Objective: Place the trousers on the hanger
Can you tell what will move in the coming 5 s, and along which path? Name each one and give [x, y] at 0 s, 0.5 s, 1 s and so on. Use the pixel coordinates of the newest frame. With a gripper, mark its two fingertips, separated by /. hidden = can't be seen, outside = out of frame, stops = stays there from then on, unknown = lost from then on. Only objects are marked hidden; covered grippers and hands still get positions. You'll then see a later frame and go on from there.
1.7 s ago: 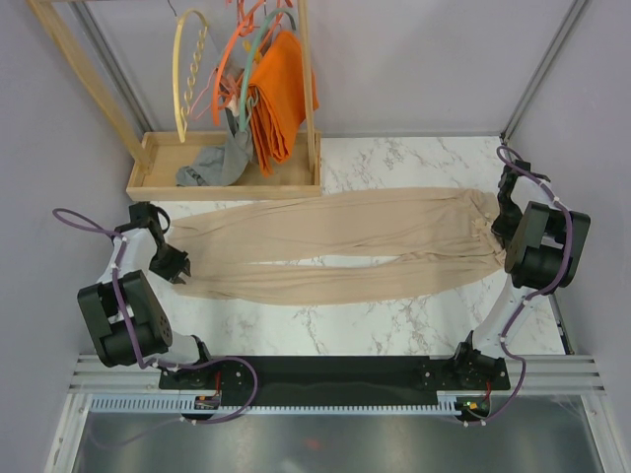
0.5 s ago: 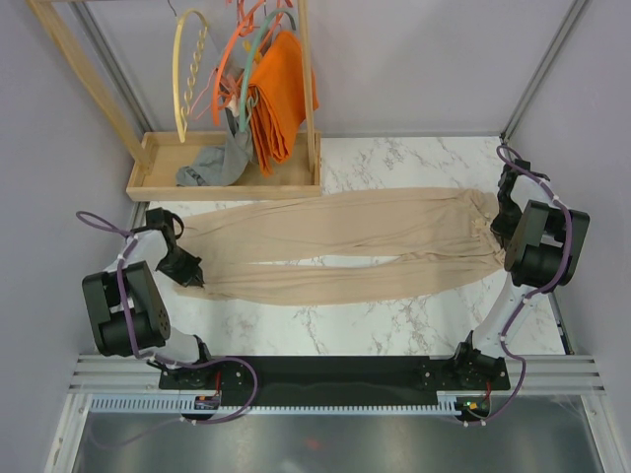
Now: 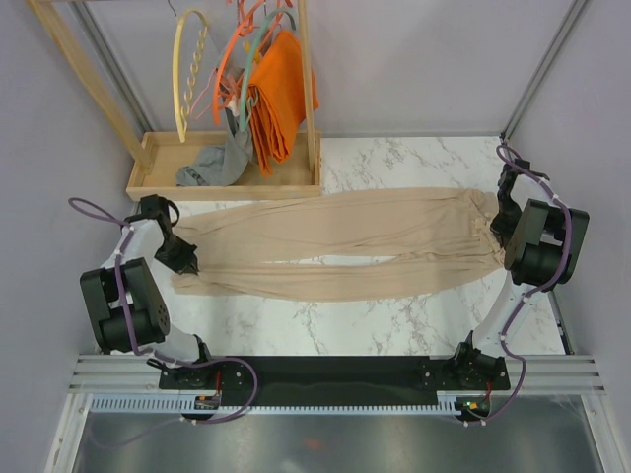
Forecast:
beige trousers: [346, 243] [347, 242] [348, 241] [348, 241] [348, 241] [348, 241] [348, 241] [348, 241] [346, 239] [337, 232] [328, 226]
robot's left gripper: [196, 272]/[196, 272] [189, 262]/[196, 253] [190, 274]/[192, 271] [188, 276]/[191, 272] [187, 275]/[190, 271] [189, 269]/[189, 269] [183, 278]/[183, 278] [160, 277]/[160, 277] [159, 274]/[159, 274] [152, 246]/[152, 246] [157, 231]/[157, 231]
robot's right gripper: [506, 249]/[506, 249] [506, 248]/[506, 248] [505, 247]/[505, 247] [504, 247]/[504, 247] [504, 247]/[504, 247] [504, 247]/[504, 247] [506, 250]/[506, 250] [517, 252]/[517, 252] [515, 242]/[515, 242] [520, 204]/[520, 204] [505, 193]/[505, 193]

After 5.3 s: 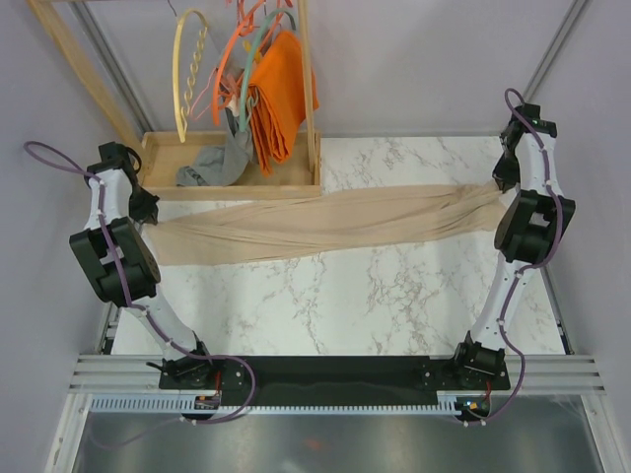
robot's left gripper: [154, 223]/[154, 223] [155, 218]/[155, 218] [163, 212]/[163, 212] [156, 167]/[156, 167] [160, 223]/[160, 223] [155, 240]/[155, 240] [156, 244]/[156, 244] [157, 242]/[157, 242] [157, 242]/[157, 242] [157, 242]/[157, 242] [163, 250]/[175, 234]
robot's right gripper: [504, 191]/[504, 191] [515, 192]/[515, 192] [502, 196]/[502, 196] [502, 198]/[502, 198] [502, 200]/[502, 200] [515, 199]/[515, 199] [496, 189]/[496, 189] [486, 185]/[486, 185] [492, 176]/[492, 176] [479, 161]/[481, 166] [475, 177]/[480, 184]

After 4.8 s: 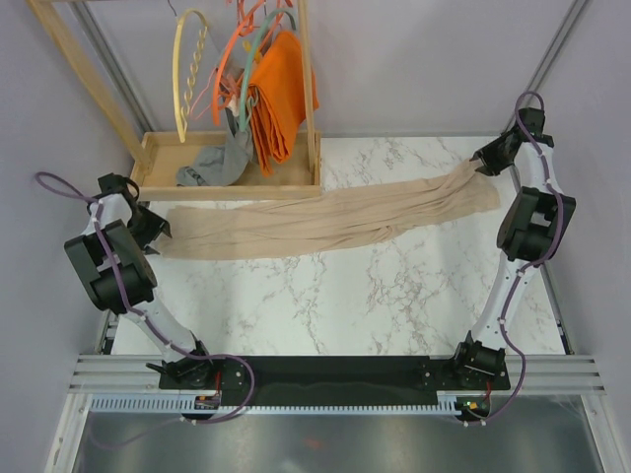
beige trousers: [327, 220] [327, 220] [329, 222] [340, 242] [340, 243] [340, 243] [340, 243] [339, 242] [336, 239] [338, 239] [349, 245]
robot's left gripper: [158, 251]/[169, 237] [192, 229]/[201, 218] [213, 244]/[220, 236] [189, 255]/[196, 246] [204, 231]/[216, 218] [253, 229]/[263, 219] [257, 231]/[267, 222] [255, 231]/[265, 222] [254, 232]/[265, 223] [252, 234]/[262, 226] [244, 247]/[255, 241]
robot's right gripper: [472, 161]/[477, 170] [469, 184]/[477, 189] [473, 209]/[481, 214] [497, 253]/[506, 257] [450, 211]/[464, 216] [412, 228]/[419, 232] [415, 234]/[416, 235] [419, 221]/[419, 221] [414, 214]/[421, 218] [464, 236]/[472, 240] [496, 271]/[501, 274]

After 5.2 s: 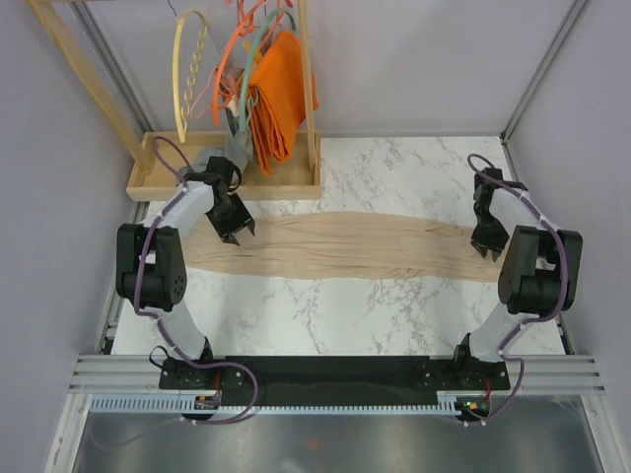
robot's left gripper: [240, 243]/[253, 235] [257, 237]/[270, 228] [260, 242]/[271, 234] [259, 242]/[271, 235] [259, 247]/[270, 239] [257, 247]/[269, 240] [256, 250]/[267, 242] [252, 249]/[263, 242] [235, 251]/[247, 244] stops
robot's right gripper: [485, 256]/[494, 259] [391, 226]/[401, 228] [369, 238]/[375, 238] [370, 240]/[376, 240] [375, 240]/[375, 239] [372, 239]/[384, 239] [376, 242]/[380, 243] [379, 239]/[379, 239] [378, 217]/[378, 217] [382, 210]/[382, 210] [377, 207]/[380, 208]

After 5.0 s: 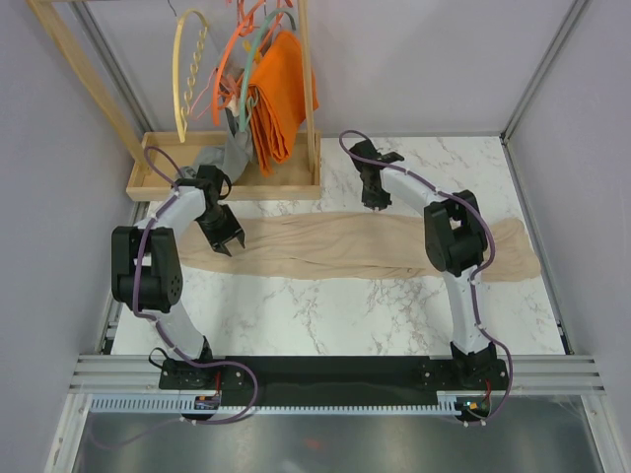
robot's left gripper: [231, 254]/[243, 246] [231, 252]/[242, 245] [230, 261]/[241, 254] [219, 267]/[229, 259] [199, 274]/[207, 264] [230, 252]/[242, 241] [256, 250]/[268, 241] [263, 254]/[275, 246] [263, 255]/[276, 247] [264, 256]/[276, 247] [270, 250]/[282, 243]
robot's right gripper: [377, 207]/[380, 208] [425, 196]/[439, 200] [484, 245]/[493, 250] [491, 241]/[501, 249] [478, 226]/[497, 239] [495, 250]/[516, 264] [501, 237]/[526, 249] [487, 250]/[511, 259] [489, 254]/[504, 258] [494, 253]/[494, 253] [509, 254]/[509, 254]

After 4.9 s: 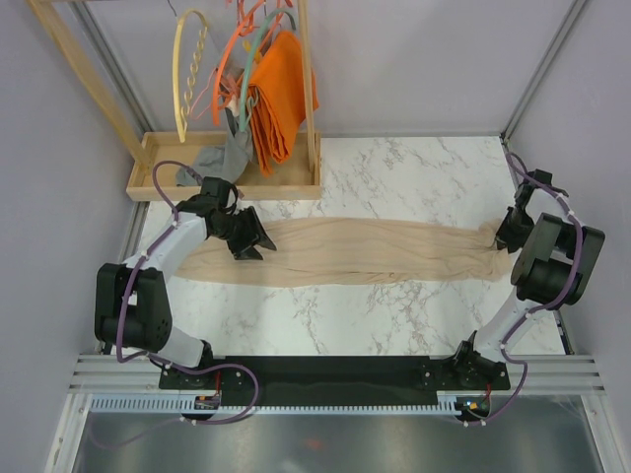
beige trousers: [344, 251] [358, 252] [394, 242] [365, 241] [336, 242] [323, 242] [317, 246] stops
yellow hanger: [189, 71] [189, 71] [189, 71] [189, 71] [187, 71] [181, 70] [175, 69] [190, 70] [193, 70] [192, 70] [182, 70]
robot's left gripper: [263, 256]/[275, 248] [330, 245]/[337, 241] [323, 242]/[330, 239] [265, 244]/[274, 242] [253, 241]/[263, 238] [243, 240]/[252, 236] [230, 241]/[240, 237] [217, 256]/[227, 250] [232, 249]/[245, 240] [246, 259]/[265, 254] [249, 256]/[249, 256]
robot's right gripper: [502, 254]/[502, 254] [530, 239]/[530, 239] [554, 200]/[554, 200] [448, 161]/[448, 161] [349, 185]/[349, 185] [319, 184]/[319, 184] [289, 210]/[290, 211] [237, 231]/[251, 240] [315, 228]/[327, 231] [365, 249]/[378, 251] [380, 261]/[389, 262]

